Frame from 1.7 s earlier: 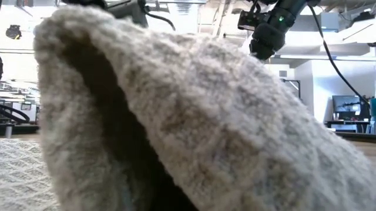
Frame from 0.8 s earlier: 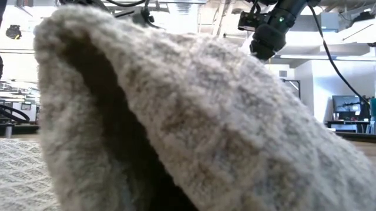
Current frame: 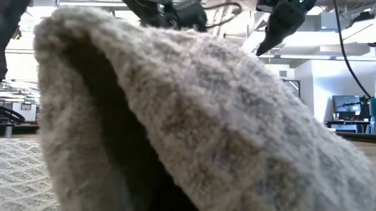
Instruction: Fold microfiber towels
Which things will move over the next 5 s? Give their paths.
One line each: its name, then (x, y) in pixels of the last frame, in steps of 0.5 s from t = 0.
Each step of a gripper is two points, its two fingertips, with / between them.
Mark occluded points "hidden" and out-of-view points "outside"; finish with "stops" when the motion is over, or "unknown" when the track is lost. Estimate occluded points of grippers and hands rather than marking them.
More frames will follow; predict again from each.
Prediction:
robot's left gripper: (192, 94)/(192, 94) (240, 98)/(240, 98) (243, 99)/(243, 102) (225, 94)/(224, 98) (183, 57)/(183, 57) (165, 26)/(164, 24) (161, 20)/(159, 19) (161, 20)/(160, 19) (161, 20)/(160, 19) (161, 14)/(159, 13) (162, 12)/(160, 10)
robot's right gripper: (258, 54)/(257, 56) (264, 47)/(262, 49) (265, 49)/(264, 51) (277, 56)/(273, 57) (285, 76)/(273, 75) (254, 117)/(245, 111) (250, 139)/(241, 134) (250, 143)/(243, 138) (252, 139)/(251, 138) (282, 108)/(282, 107) (343, 74)/(343, 74)

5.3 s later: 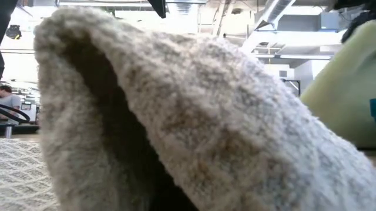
yellow-green microfiber towel: (360, 97) (370, 111) (371, 108) (367, 95) hidden hidden hidden hidden hidden hidden hidden
robot's left gripper: (163, 12)/(161, 10) (163, 12)/(161, 10) (163, 12)/(161, 10) (163, 12)/(161, 10) (170, 6)/(167, 1) (172, 5)/outside (165, 8)/(161, 3) (123, 33)/(116, 26) (111, 76)/(104, 68) (78, 103)/(70, 95) (93, 106)/(84, 93)
robot's right gripper: outside outside outside outside outside outside outside outside (318, 54)/(308, 74) (289, 101)/(279, 119) (303, 108)/(289, 129)

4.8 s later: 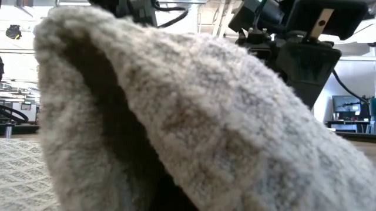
beige waffle towel: (176, 129) (176, 129) (176, 129) (176, 129) (176, 156) (159, 150) (164, 134) (165, 133) (172, 118) (177, 100) (178, 92)
robot's left gripper: (93, 102)/(85, 92) (73, 132)/(62, 121) (77, 137)/(68, 123) (67, 143)/(58, 131) (73, 133)/(72, 133) (119, 82)/(119, 82) (153, 48)/(153, 48) (157, 46)/(157, 46) (170, 23)/(170, 23) outside outside
robot's right gripper: (302, 112)/(288, 132) (303, 95)/(287, 118) (306, 97)/(290, 118) (306, 97)/(291, 119) (306, 98)/(291, 119) (235, 87)/(224, 101) (187, 53)/(182, 66) (181, 57)/(179, 67) (185, 63)/(182, 73) (202, 76)/(196, 86) (211, 89)/(204, 97)

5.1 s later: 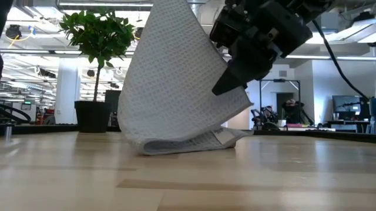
beige waffle towel: (177, 91) (182, 86) (211, 88) (212, 84) (205, 80) (205, 79) (218, 88) (230, 99) (231, 109) (216, 117) (211, 120)
robot's left gripper: outside outside outside (155, 2)/(155, 2) (158, 20)/(158, 20) (159, 17)/(159, 17) (147, 30)/(147, 30) (152, 49)/(152, 49) (149, 74)/(149, 74) (148, 84)/(148, 84) (147, 96)/(147, 96)
robot's right gripper: (215, 92)/(208, 100) (221, 97)/(220, 97) (247, 43)/(247, 43) (255, 40)/(255, 41) (253, 45)/(253, 46) (252, 45)/(252, 45) (284, 71)/(284, 71) (304, 87)/(303, 87) (298, 92)/(297, 92) (274, 113)/(274, 113) (257, 120)/(257, 120)

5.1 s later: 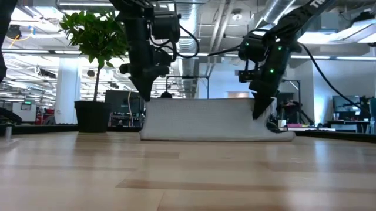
beige waffle towel: (210, 121) (206, 126) (211, 134) (214, 136) (214, 136) (213, 136) (212, 135) (218, 132) (234, 130) (244, 129) (245, 130)
robot's left gripper: (147, 96)/(147, 96) (147, 94)/(147, 94) (145, 97)/(147, 100) (153, 100)/(150, 100) (156, 116)/(153, 117) (147, 128)/(145, 131) (141, 132)/(139, 134) (183, 103)/(183, 103) (240, 96)/(240, 96) (259, 91)/(259, 91) (262, 88)/(262, 91)
robot's right gripper: (255, 119)/(255, 119) (251, 117)/(252, 117) (247, 116)/(250, 114) (250, 90)/(252, 90) (250, 78)/(250, 80) (250, 73)/(250, 75) (252, 74)/(252, 77) (256, 59)/(255, 62) (259, 48)/(258, 52) (267, 34)/(265, 39) (267, 33)/(265, 38)

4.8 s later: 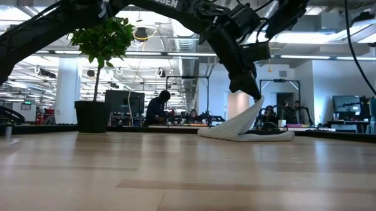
beige waffle towel: (244, 129) (245, 131) (245, 134) (246, 134) (246, 134) (247, 134) (257, 133) (300, 124) (351, 114) (373, 111) hidden
robot's left gripper: (260, 91)/(260, 91) (251, 89)/(251, 92) (207, 80)/(206, 77) (182, 48)/(180, 44) (173, 29)/(172, 26) (171, 21)/(170, 18) (171, 15)/(170, 11) (171, 8)/(170, 4) stops
robot's right gripper: (267, 33)/(265, 38) (271, 34)/(269, 39) (298, 67)/(290, 69) (281, 104)/(271, 103) (276, 136)/(266, 133) (277, 146)/(268, 141) (276, 140)/(275, 140) (303, 97)/(302, 97) outside outside outside

